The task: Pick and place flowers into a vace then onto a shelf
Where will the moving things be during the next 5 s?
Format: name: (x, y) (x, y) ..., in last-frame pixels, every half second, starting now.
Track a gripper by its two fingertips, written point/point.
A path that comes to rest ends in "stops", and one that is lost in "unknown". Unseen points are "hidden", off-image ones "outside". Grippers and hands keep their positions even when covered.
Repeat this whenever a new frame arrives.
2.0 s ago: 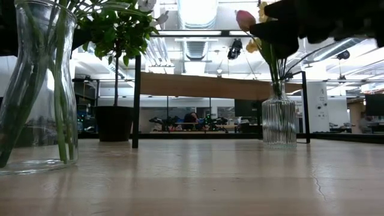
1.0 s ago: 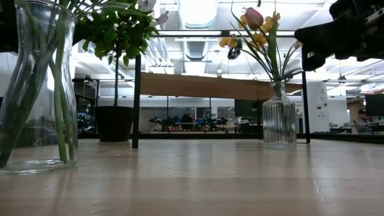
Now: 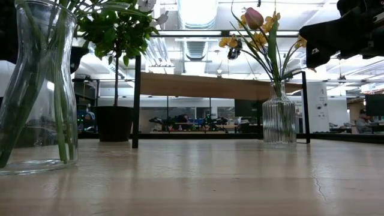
smooth curved glass vase with flowers: (41, 85) (41, 85) (41, 85) (41, 85) (41, 85) (39, 86) (39, 86) (42, 84) (95, 49) (158, 11) (179, 23)
robot's left gripper: (80, 62)/(62, 51) (55, 91)/(24, 74) (48, 83)/(3, 67) (52, 87)/(3, 72) (56, 81)/outside (66, 57)/(5, 30) (72, 64)/(13, 41) (80, 80)/(29, 65) (114, 39)/(83, 23) outside (183, 9)/(190, 4)

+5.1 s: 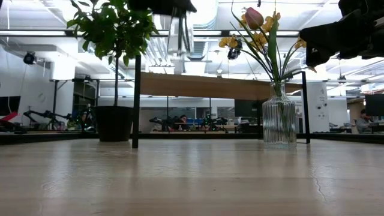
smooth curved glass vase with flowers: (181, 28) (174, 53) stops
robot's left gripper: (182, 19)/(188, 16) (171, 53)/(179, 51) (171, 56)/(181, 53) (161, 46)/(173, 41) (142, 34)/(148, 23) (113, 31)/(98, 18) (86, 31)/(82, 29) (84, 32)/(84, 32) stops
robot's right gripper: (299, 35)/(299, 35) (299, 35)/(299, 35) (299, 35)/(299, 35) (299, 36)/(299, 36) (299, 36)/(299, 36) (299, 36)/(299, 36) (303, 21)/(294, 29) (307, 9)/(295, 24) (300, 52)/(298, 59) (283, 68)/(292, 71) (274, 94)/(286, 93)

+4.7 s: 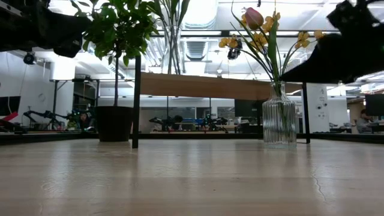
ribbed glass bottle vase: (279, 116) (278, 116) (277, 116) (274, 110) (268, 97) (261, 84) (257, 71) (253, 58) (249, 58) (245, 64) (245, 64)
pink tulip: (271, 73) (270, 75) (270, 77) (267, 71) (260, 54) (254, 38) (250, 28) (248, 22) (244, 27) (240, 35) (239, 36)
yellow flower sprig: (274, 70) (274, 71) (274, 72) (271, 67) (264, 52) (257, 37) (253, 28) (252, 22) (249, 26) (246, 34) (245, 36)
robot's right gripper: (280, 79)/(290, 80) (271, 98)/(284, 98) (268, 94)/(281, 96) (265, 95)/(278, 97) (268, 96)/(274, 96) (256, 83)/(262, 85) (255, 24)/(260, 27) (249, 30)/(254, 31) (241, 43)/(246, 44) (237, 46)/(243, 48) (241, 32)/(250, 36)

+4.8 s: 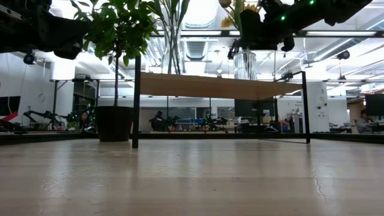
robot's left gripper: (85, 39)/(85, 39) (85, 33)/(85, 33) (85, 32)/(85, 32) (86, 37)/(86, 37) (93, 62)/(93, 62) (98, 61)/(98, 61) (96, 59)/(96, 59) (88, 56)/(88, 56) (90, 63)/(90, 63) (91, 73)/(91, 73) (92, 81)/(92, 81)
robot's right gripper: (236, 46)/(246, 49) (262, 23)/(262, 30) (315, 16)/(315, 16) (292, 42)/(292, 42) (294, 49)/(294, 49) (298, 48)/(298, 48) (299, 59)/(299, 59) stops

